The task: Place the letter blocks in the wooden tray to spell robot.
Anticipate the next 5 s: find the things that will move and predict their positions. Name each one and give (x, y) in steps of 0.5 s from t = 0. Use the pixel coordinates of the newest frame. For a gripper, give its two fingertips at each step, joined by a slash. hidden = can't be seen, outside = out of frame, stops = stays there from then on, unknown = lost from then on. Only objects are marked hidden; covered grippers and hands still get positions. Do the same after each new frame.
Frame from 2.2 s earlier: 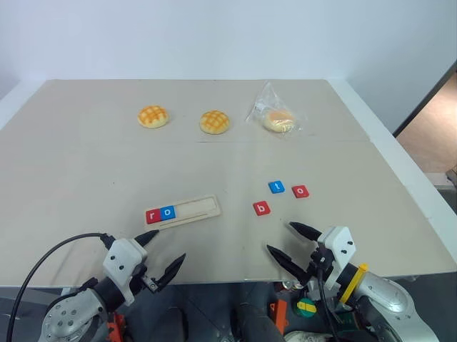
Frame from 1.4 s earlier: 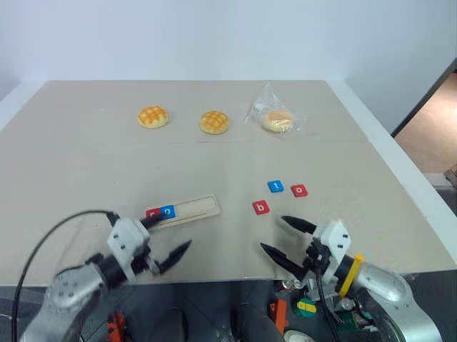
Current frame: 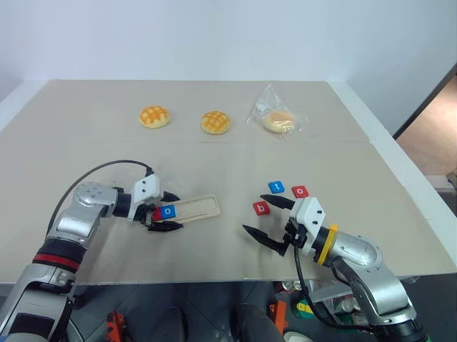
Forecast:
wooden tray: (183, 212) (206, 219) (225, 221) (228, 216) (226, 217) stops
red letter r block: (154, 215) (177, 215) (197, 215) (200, 213) (198, 215) (197, 219) stops
blue letter o block: (168, 212) (192, 215) (211, 216) (215, 213) (213, 214) (212, 217) stops
red letter b block: (261, 208) (262, 208) (264, 206) (265, 201) (264, 200) (265, 200) (265, 200) (265, 196) (242, 207) (226, 217) (225, 214)
left gripper: (181, 199)/(184, 226) (203, 204)/(203, 231) (223, 206)/(221, 234) (225, 203)/(225, 230) (214, 198)/(217, 227) (196, 192)/(203, 224) (192, 195)/(204, 227) (192, 190)/(206, 222) (180, 198)/(197, 227) (177, 206)/(195, 234) (180, 207)/(197, 235)
right gripper: (259, 196)/(242, 225) (259, 194)/(242, 223) (260, 195)/(242, 223) (261, 196)/(244, 224) (264, 190)/(250, 218) (269, 180)/(260, 207) (265, 185)/(259, 208) (263, 190)/(260, 203) (239, 199)/(239, 215) (222, 209)/(224, 225) (220, 206)/(222, 222)

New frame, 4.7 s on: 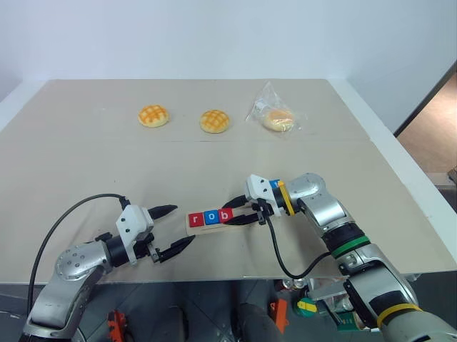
left gripper: (178, 207)/(196, 235) (181, 207)/(199, 235) (186, 208)/(203, 237) (190, 207)/(207, 236) stops

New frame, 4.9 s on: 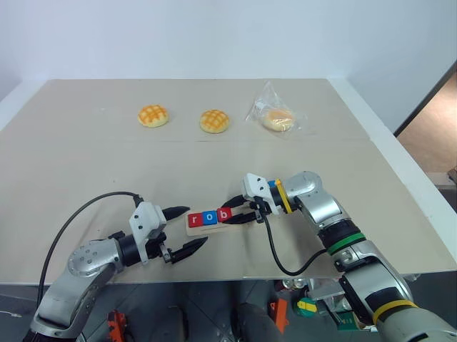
left gripper: (191, 208)/(208, 237) (190, 209)/(208, 239) (190, 209)/(208, 239) (191, 210)/(208, 239) (191, 210)/(208, 240) (192, 210)/(209, 240) (193, 210)/(210, 240) (193, 209)/(210, 239) (195, 208)/(211, 239) (200, 198)/(217, 230) (207, 196)/(223, 228)
right gripper: (221, 207)/(222, 222) (221, 206)/(222, 222) (221, 207)/(222, 224) (222, 209)/(224, 225) (224, 210)/(225, 226) (224, 209)/(225, 225) (224, 207)/(225, 222) (226, 203)/(226, 225) (238, 179)/(234, 206) (272, 173)/(264, 174) (288, 179)/(278, 177)

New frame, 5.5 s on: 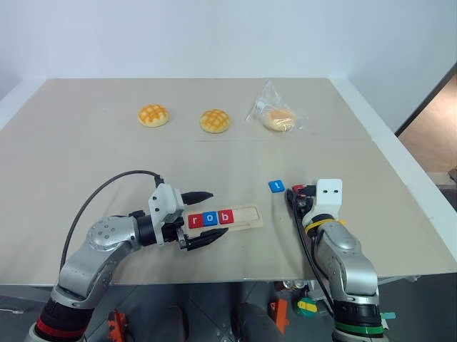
red letter o block: (300, 190) (291, 205) (283, 217) (281, 219) (282, 219) (282, 224) (281, 227) (283, 229) (243, 209) (242, 211) (241, 213)
left gripper: (214, 195)/(228, 228) (213, 199)/(227, 232) (211, 201)/(225, 235) (213, 204)/(226, 238) (214, 204)/(227, 239) (213, 204)/(226, 239) (213, 205)/(226, 239) (214, 205)/(226, 239) (196, 200)/(211, 230) stops
right gripper: (298, 187)/(288, 189) (295, 203)/(283, 205) (290, 214)/(275, 214) (288, 204)/(272, 217) (279, 202)/(274, 227) (275, 214)/(273, 239) (276, 218)/(270, 236) (278, 220)/(271, 232) (234, 201)/(235, 217) (234, 204)/(235, 220) (233, 207)/(235, 222)

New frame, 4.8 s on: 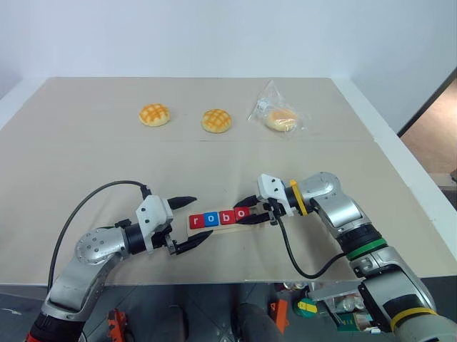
red letter o block: (242, 213) (241, 214) (241, 215) (241, 215) (240, 210) (239, 209) (240, 212) (238, 206) (237, 202) (238, 208) (238, 215)
left gripper: (197, 198)/(214, 230) (199, 199)/(215, 231) (201, 201)/(217, 232) (202, 202)/(218, 233) (202, 203)/(217, 234) (202, 204)/(217, 235) stops
right gripper: (233, 207)/(236, 222) (232, 208)/(235, 223) (232, 209)/(234, 224) (232, 208)/(233, 223) (231, 203)/(233, 218) (230, 202)/(232, 217) (231, 204)/(233, 220) (230, 199)/(231, 214) (229, 196)/(229, 211) (229, 202)/(230, 217) (229, 208)/(231, 224)

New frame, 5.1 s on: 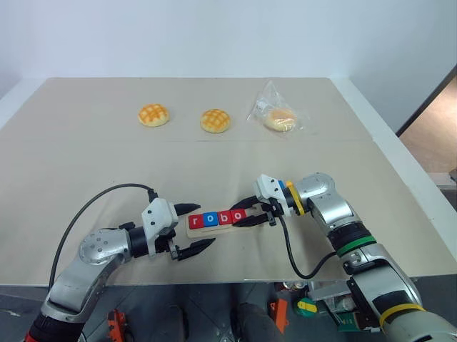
right gripper: (229, 209)/(231, 225) (230, 208)/(233, 224) (228, 208)/(230, 223) (227, 207)/(229, 222) (226, 205)/(229, 220) (232, 200)/(232, 217) (243, 187)/(237, 206) (255, 173)/(242, 195) (262, 179)/(250, 194) (254, 197)/(249, 204) (249, 207)/(248, 209)

